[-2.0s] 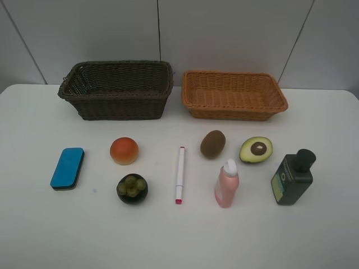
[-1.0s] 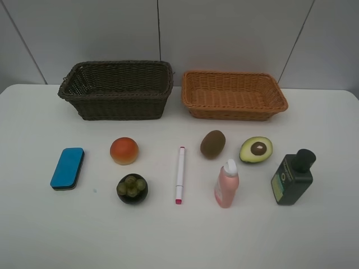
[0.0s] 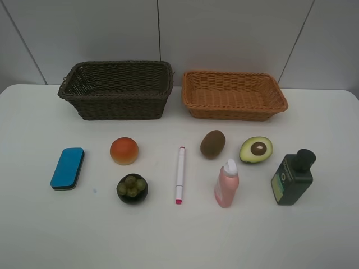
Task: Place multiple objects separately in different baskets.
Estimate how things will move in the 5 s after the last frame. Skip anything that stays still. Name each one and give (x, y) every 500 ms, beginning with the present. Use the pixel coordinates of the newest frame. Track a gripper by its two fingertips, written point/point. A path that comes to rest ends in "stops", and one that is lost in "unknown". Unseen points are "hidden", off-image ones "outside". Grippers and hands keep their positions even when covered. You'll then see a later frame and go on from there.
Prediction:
blue eraser: (67, 169) (67, 169) (67, 169) (67, 169) (69, 167) (70, 166) (70, 166) (70, 166) (71, 163) (73, 153) (84, 103)
black robot gripper: outside outside (30, 164)/(65, 161) (39, 167)/(73, 163) (48, 168)/(79, 163) (51, 165)/(81, 159) (54, 162)/(84, 157) (58, 161)/(87, 155) (64, 154)/(92, 150) (67, 143)/(92, 139) (76, 94)/(99, 90)

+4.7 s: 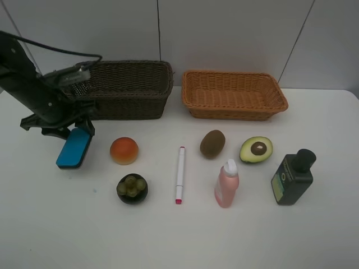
blue eraser: (75, 148) (92, 68) (94, 68) (97, 86) (98, 91) stops
brown kiwi: (213, 144) (213, 144) (213, 144) (212, 144) (211, 143) (206, 142) stops
black robot gripper: (68, 138)/(93, 134) (82, 59)/(105, 54) (86, 58)/(108, 55) (80, 67)/(109, 66) (53, 81)/(87, 81) (9, 101)/(47, 100) outside outside outside outside outside

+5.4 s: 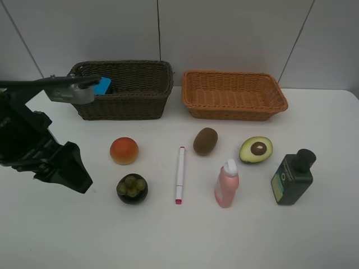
dark mangosteen: (132, 189) (132, 189) (132, 189) (132, 189) (130, 189) (140, 172) (182, 86) (203, 85) (206, 90) stops
black robot gripper: (56, 180)/(87, 191) (86, 180)/(115, 194) (115, 180)/(144, 197) (115, 184)/(144, 200) (115, 190)/(142, 204) (125, 175)/(151, 187) (168, 92)/(194, 98) (190, 76)/(216, 82) (190, 75)/(220, 82) (171, 85)/(203, 92) (137, 105)/(170, 117)

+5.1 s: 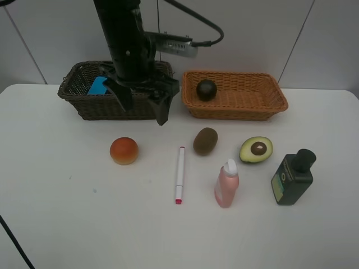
orange-red peach: (124, 151) (124, 151) (124, 151) (124, 151) (124, 151) (124, 151) (124, 151) (124, 151) (124, 151) (123, 152) (146, 123)
black robot gripper: (128, 110)/(162, 124) (85, 131)/(121, 150) (65, 132)/(104, 149) (71, 134)/(108, 147) (80, 137)/(115, 150) (88, 139)/(121, 151) (96, 134)/(128, 146) (106, 144)/(137, 154) (108, 154)/(138, 164) (109, 156)/(135, 165) (134, 127)/(158, 134)

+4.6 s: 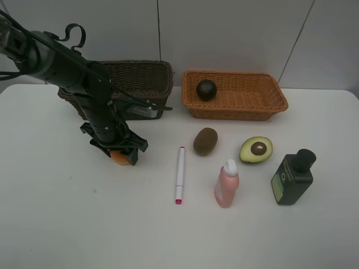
dark mangosteen: (206, 90) (206, 90) (206, 90) (205, 89) (202, 87) (199, 86) (199, 86) (199, 86) (199, 86) (199, 86) hidden
orange-red peach: (123, 152) (152, 116) (188, 87) (218, 86) (224, 100) stops
white marker with red ends: (180, 175) (180, 175) (180, 175) (180, 175) (180, 175) (180, 175) (180, 175) (180, 175) (180, 175) (180, 175) (182, 163)
black robot gripper: (110, 156)/(134, 165) (139, 120)/(164, 126) (176, 90)/(199, 95) (203, 82)/(227, 87) (202, 91)/(230, 92) (182, 95)/(219, 96) (171, 123)/(208, 128) (162, 154)/(198, 163) (159, 169)/(193, 179) (163, 174)/(190, 182) (171, 163)/(189, 168)

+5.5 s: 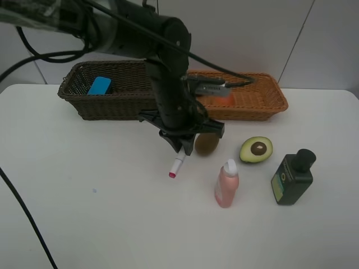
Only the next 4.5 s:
white marker with red ends: (183, 151) (116, 91) (91, 56) (100, 69) (104, 86) stops
black robot gripper: (178, 152)/(188, 155) (110, 95)/(120, 96) (87, 62)/(96, 62) (92, 63)/(106, 63) (86, 75)/(110, 74) (54, 86)/(88, 87) outside outside outside outside

